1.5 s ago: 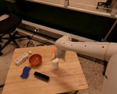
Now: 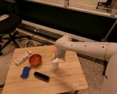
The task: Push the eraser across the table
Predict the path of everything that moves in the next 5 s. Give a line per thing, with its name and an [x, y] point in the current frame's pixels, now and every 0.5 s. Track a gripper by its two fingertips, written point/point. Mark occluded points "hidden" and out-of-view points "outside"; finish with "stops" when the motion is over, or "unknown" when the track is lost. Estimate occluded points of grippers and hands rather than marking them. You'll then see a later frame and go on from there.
black eraser: [41, 76] [41, 76] [41, 76] [41, 76] [41, 76] [41, 76] [41, 76] [41, 76] [41, 76] [43, 74] [44, 73]
robot's right gripper: [51, 60]/[63, 60] [51, 60]/[63, 60] [51, 60]/[63, 60] [45, 62]/[57, 61] [38, 75]/[48, 71] [34, 84]/[36, 83] [36, 79]/[37, 79] [37, 81]/[38, 80] [36, 83]/[37, 83] [41, 79]/[42, 78] [41, 77]/[42, 77]

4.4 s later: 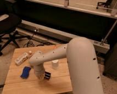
black eraser: [43, 74] [44, 73] [44, 73] [46, 70] [48, 67] [50, 64] [52, 61] [55, 59] [58, 57] [59, 56] [60, 55]
small white jar: [55, 63] [55, 63] [55, 63] [55, 62] [56, 61] [57, 60] [59, 58] [61, 56] [63, 54] [65, 53] [66, 52]
robot's right gripper: [40, 79]/[41, 79] [41, 78]/[42, 77] [41, 76]/[42, 76] [43, 73]/[44, 73] [46, 70]/[46, 70] [47, 67]/[48, 67] [49, 65]/[50, 65] [52, 63]/[53, 63] [55, 61]/[55, 61] [56, 59]/[57, 59] [58, 59]/[59, 59]

